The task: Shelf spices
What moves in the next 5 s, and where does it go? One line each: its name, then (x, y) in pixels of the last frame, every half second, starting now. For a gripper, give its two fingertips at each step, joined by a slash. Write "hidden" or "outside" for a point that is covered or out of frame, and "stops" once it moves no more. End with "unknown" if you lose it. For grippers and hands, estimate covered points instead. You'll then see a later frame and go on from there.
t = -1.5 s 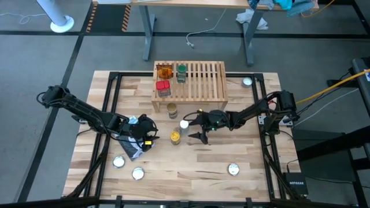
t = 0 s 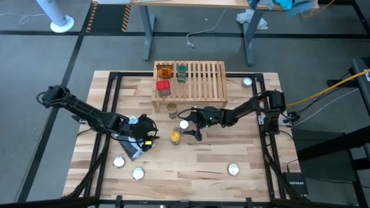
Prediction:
white-capped spice bottle: (184, 128) (184, 127) (184, 127) (187, 119) (190, 110) (193, 102) (195, 84) (194, 76) (192, 76) stops
robot's right gripper: (183, 132)/(182, 121) (181, 133)/(180, 123) (181, 131)/(181, 124) (182, 130)/(182, 123) (185, 124)/(185, 117) (188, 106)/(189, 99) (191, 85)/(193, 77) (191, 79)/(192, 73) (188, 80)/(190, 73) stops

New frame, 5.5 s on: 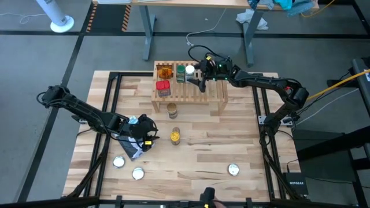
robot's right gripper: (187, 79)/(190, 68) (193, 74)/(196, 62) (196, 97)/(196, 87) (187, 119)/(191, 106) (180, 135)/(188, 124) (175, 142)/(184, 133) (173, 144)/(182, 135) (173, 144)/(182, 135) (170, 141)/(179, 133) (170, 139)/(179, 131) (172, 138)/(177, 133)

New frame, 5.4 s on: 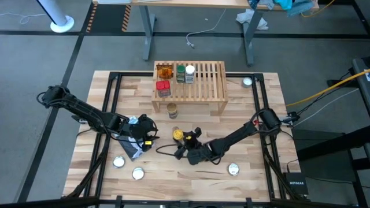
yellow-capped spice jar: (178, 137) (192, 127) (203, 98) (203, 90) (202, 82) (202, 73) stops
robot's right gripper: (174, 137)/(179, 132) (187, 126)/(193, 119) (200, 100)/(204, 92) (201, 82)/(204, 74) (199, 77)/(201, 70) (199, 77)/(200, 70) (199, 77)/(200, 69) (198, 74)/(200, 65) (204, 66)/(206, 55) (211, 76)/(211, 63) (215, 93)/(212, 78)

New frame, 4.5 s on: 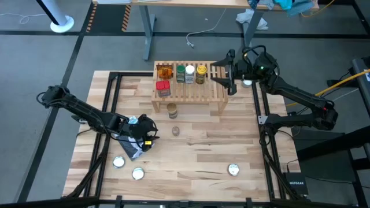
robot's left gripper: (158, 130)/(159, 137) (158, 128)/(160, 134) (158, 116)/(160, 122) (157, 132)/(157, 137) (146, 156)/(146, 159) (149, 164)/(149, 165) (159, 141)/(159, 141) (162, 131)/(162, 131) (164, 123)/(164, 123) (165, 117)/(165, 117) (165, 117)/(165, 117)
robot's right gripper: (211, 76)/(211, 63) (215, 93)/(212, 78) (207, 120)/(206, 106) (198, 141)/(197, 128) (202, 153)/(202, 143) (201, 155)/(200, 148) (197, 136)/(199, 129) (192, 126)/(194, 123) (188, 118)/(188, 117) (184, 112)/(184, 112) (184, 113)/(184, 113)

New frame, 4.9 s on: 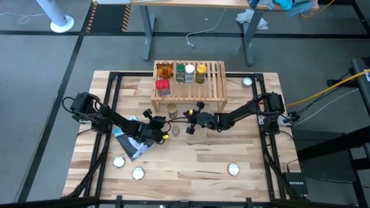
brown-lidded spice jar: (172, 110) (172, 110) (172, 110) (172, 110) (172, 110) (170, 111) (169, 112) (168, 112) (165, 112) stops
small clear shaker: (176, 131) (176, 131) (176, 131) (176, 131) (176, 131) (175, 131) (175, 131) (174, 130) (171, 132) (168, 134) (165, 137)
robot's left gripper: (165, 117)/(165, 117) (166, 118)/(166, 118) (166, 117)/(166, 117) (166, 117)/(166, 117) (166, 116)/(166, 116) (166, 117)/(166, 117) (161, 118)/(161, 118) (161, 118)/(161, 118) (161, 118)/(161, 118) (160, 123)/(160, 123) (150, 119)/(150, 119)
robot's right gripper: (184, 113)/(184, 112) (184, 117)/(184, 116) (182, 117)/(182, 116) (179, 114)/(179, 114) (180, 111)/(180, 111) (176, 113)/(176, 113) (177, 115)/(177, 115) (177, 109)/(178, 109) (169, 118)/(169, 117) (169, 122)/(169, 121) (171, 119)/(171, 119)

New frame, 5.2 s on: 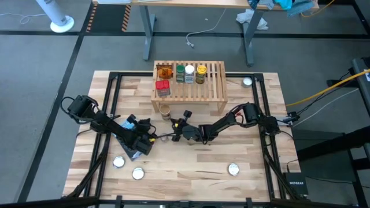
white-capped spice bottle: (189, 74) (189, 74) (189, 74) (189, 74) (189, 74) (189, 74) (189, 75) (187, 82) (187, 82) (188, 78) (188, 76)
yellow-capped spice jar: (201, 75) (201, 75) (201, 75) (201, 75) (201, 75) (201, 75) (201, 75) (199, 83) (199, 83) (199, 79) (199, 76)
brown-lidded spice jar: (165, 112) (165, 112) (165, 112) (162, 114) (161, 115) (160, 115) (159, 116) (157, 120) stops
red-lidded spice tin: (163, 88) (163, 88) (163, 88) (163, 88) (163, 88) (163, 88) (162, 88) (160, 95) (160, 95) (160, 91) (161, 89)
orange container: (165, 72) (165, 72) (165, 72) (165, 72) (165, 72) (165, 72) (165, 72) (162, 79) (162, 79) (163, 75) (164, 72)
green-capped spice bottle: (180, 73) (180, 73) (180, 73) (180, 73) (180, 73) (180, 73) (180, 74) (177, 81) (177, 81) (178, 77) (179, 75)
robot's right gripper: (172, 118)/(172, 118) (175, 115)/(175, 115) (173, 109)/(174, 109) (167, 116)/(168, 115) (170, 113)/(170, 113) (169, 109)/(169, 109) (164, 112)/(164, 112) (164, 120)/(164, 119) (165, 113)/(165, 113) (166, 105)/(167, 105) (167, 103)/(168, 103)

